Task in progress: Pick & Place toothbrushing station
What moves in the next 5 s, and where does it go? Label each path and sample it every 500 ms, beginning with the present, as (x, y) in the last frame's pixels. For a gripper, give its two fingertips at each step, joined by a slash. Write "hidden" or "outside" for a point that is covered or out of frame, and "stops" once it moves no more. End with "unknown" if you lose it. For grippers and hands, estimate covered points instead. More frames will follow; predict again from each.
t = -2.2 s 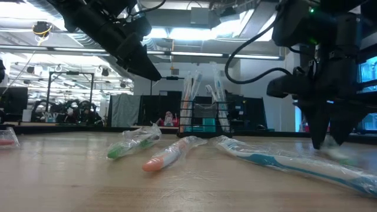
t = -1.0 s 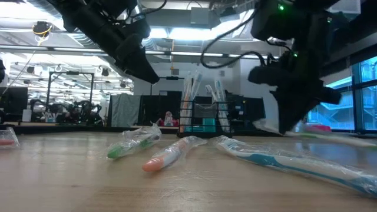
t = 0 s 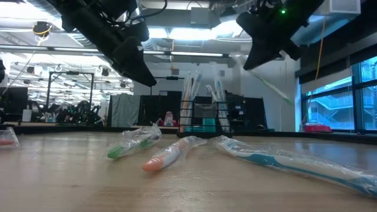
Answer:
wrapped green and white toothbrush: (262, 79) (237, 65) (227, 56) (225, 58) (226, 67) (225, 76) (222, 88) (222, 99) stops
robot's right gripper: (246, 69)/(247, 69) (228, 56)/(228, 56) (218, 40)/(218, 41) (220, 47)/(220, 47) (226, 51)/(226, 51) (222, 61)/(222, 62) (218, 73)/(219, 73) (217, 86)/(217, 87) (217, 87)/(218, 88) (213, 84)/(221, 87) (217, 85)/(226, 88)

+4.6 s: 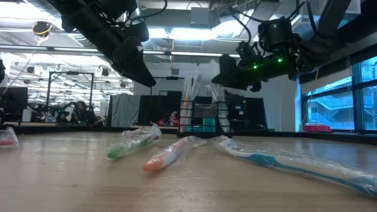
robot's left gripper: (151, 86)/(154, 85) (151, 86)/(154, 85) (146, 90)/(148, 90) (130, 101)/(133, 98) (117, 109)/(121, 102) (69, 115)/(77, 98) outside/(5, 86) outside outside outside outside
robot's right gripper: (213, 82)/(221, 85) (217, 84)/(226, 87) (226, 66)/(234, 70) (234, 61)/(241, 65) (233, 49)/(241, 54) (233, 40)/(240, 44) (234, 41)/(242, 45) (234, 42)/(241, 48) stops

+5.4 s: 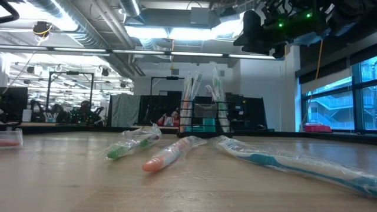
wrapped orange and white toothbrush: (9, 141) (22, 136) (35, 132) (50, 120) (68, 103) (85, 86) (109, 79) (135, 75) (143, 74) (151, 74) (158, 74)
robot's left gripper: outside outside outside (15, 134)/(14, 134) (36, 125)/(36, 125) (67, 89)/(67, 90) (99, 83)/(99, 83) (116, 80)/(116, 80) (127, 74)/(127, 74) (141, 70)/(141, 70) (140, 71)/(140, 71)
robot's right gripper: (234, 44)/(241, 49) (234, 44)/(241, 49) (227, 36)/(232, 44) (222, 35)/(222, 48) (219, 42)/(220, 56) (216, 57)/(218, 73) (204, 46)/(205, 65) (176, 50)/(178, 71) (167, 58)/(169, 81) (168, 61)/(170, 83) (171, 79)/(171, 81)

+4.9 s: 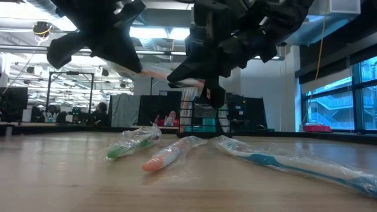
wrapped orange and white toothbrush: (158, 74) (159, 75) (165, 86) (186, 87) (213, 83) (216, 69) (206, 48) (200, 39) (195, 32) stops
robot's left gripper: (140, 71)/(140, 71) (141, 70)/(141, 71) (145, 68)/(135, 76) (140, 73)/(135, 81) (139, 68)/(137, 70) (153, 81)/(152, 81) (174, 55)/(175, 51) (183, 19)/(182, 9) (183, 12)/(181, 1) (183, 18)/(182, 6) (183, 20)/(182, 8)
robot's right gripper: (171, 77)/(171, 80) (171, 83)/(172, 86) (175, 90)/(175, 93) (204, 99)/(205, 100) (228, 88)/(229, 88) (238, 93)/(239, 93) (214, 57)/(214, 58) (204, 36)/(204, 38) (194, 42)/(195, 43) (192, 41)/(192, 42) (192, 39)/(192, 41)

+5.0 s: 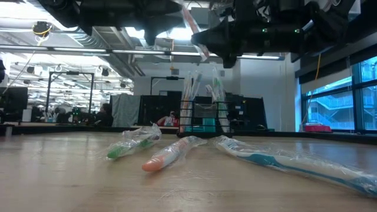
wrapped orange and white toothbrush: (194, 30) (189, 28) (186, 27) (186, 29) (180, 35) (175, 38) (172, 46) (174, 61) (180, 70) (182, 76) (182, 83)
robot's left gripper: (183, 20)/(182, 8) (183, 1)/outside (182, 2)/outside (182, 2)/(182, 2) (182, 15)/(182, 15) (180, 29)/(180, 28) (169, 35)/(169, 35) (179, 58)/(179, 58) (183, 60)/(183, 60) (185, 67)/(185, 66) (186, 71)/(186, 71)
robot's right gripper: (192, 39)/(192, 41) (185, 34)/(186, 36) (185, 36)/(185, 38) (185, 38)/(186, 40) (198, 31)/(200, 42) (210, 27)/(211, 39) (220, 15)/(220, 28) (222, 22)/(222, 35) stops

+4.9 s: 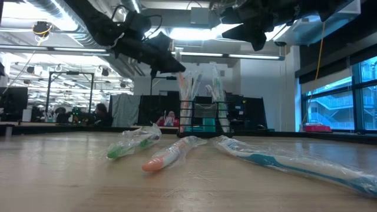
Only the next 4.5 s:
wrapped orange and white toothbrush: (181, 79) (184, 94) (185, 101) stops
robot's left gripper: (185, 70)/(185, 69) (190, 89)/(190, 89) (190, 95)/(191, 94) (189, 96)/(191, 94) (188, 96)/(193, 92) (187, 78)/(192, 72) (176, 58)/(181, 51) (161, 60)/(162, 51) (135, 81)/(136, 74) (124, 86)/(125, 79)
robot's right gripper: (223, 23)/(223, 36) (222, 23)/(223, 36) (222, 23)/(223, 36) (222, 23)/(223, 36) (222, 23)/(223, 36) (223, 24)/(223, 37) (223, 23)/(223, 36) (225, 17)/(226, 32) outside/(235, 17) (230, 0)/(233, 20)

